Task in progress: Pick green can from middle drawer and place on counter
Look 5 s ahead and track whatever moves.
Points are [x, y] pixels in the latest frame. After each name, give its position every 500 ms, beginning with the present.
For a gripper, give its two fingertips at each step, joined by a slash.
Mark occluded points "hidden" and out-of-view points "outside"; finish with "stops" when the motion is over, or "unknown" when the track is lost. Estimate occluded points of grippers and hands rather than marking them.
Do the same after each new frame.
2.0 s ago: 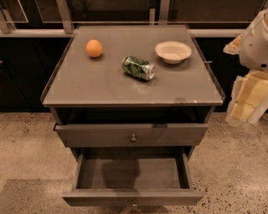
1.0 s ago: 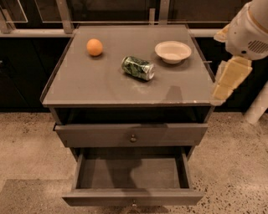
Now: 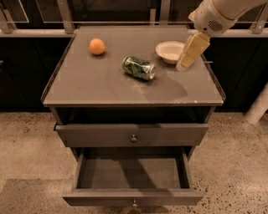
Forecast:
robot gripper: [180, 71]/[179, 60] [168, 72]/[168, 60] [148, 70]/[149, 59] [143, 70]/[144, 59] [139, 74]/[141, 62] [131, 81]/[134, 67] [129, 83]/[131, 68] [128, 80]/[131, 67] [129, 78]/[132, 66] [131, 76]/[134, 65] [137, 75]/[140, 64]

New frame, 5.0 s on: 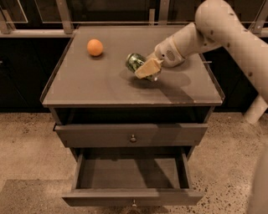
green can: [143, 68] [158, 71] [166, 84] [167, 97] [164, 118] [160, 144] [153, 161] [153, 163] [154, 171] [153, 176] [155, 175]
robot gripper: [137, 75]/[140, 64] [149, 77]/[153, 66] [156, 91]/[159, 79] [156, 103]/[160, 92] [153, 122]/[156, 112] [149, 147]/[152, 138] [143, 163]/[146, 155] [144, 165]/[147, 157] [144, 171]/[147, 164] [145, 176]/[148, 169] [147, 174]/[149, 168]

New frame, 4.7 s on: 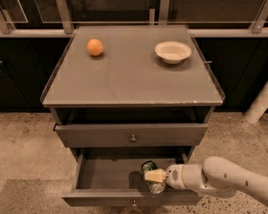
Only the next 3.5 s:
green can: [153, 177] [155, 174] [157, 172] [157, 171] [158, 170] [157, 170] stops
robot gripper: [145, 176]/[147, 170] [147, 173]/[150, 167] [149, 171]/[151, 165] [150, 170]/[152, 164] [150, 168]/[152, 163] [148, 168]/[151, 163] [147, 167]/[150, 162] [145, 167]/[149, 161]

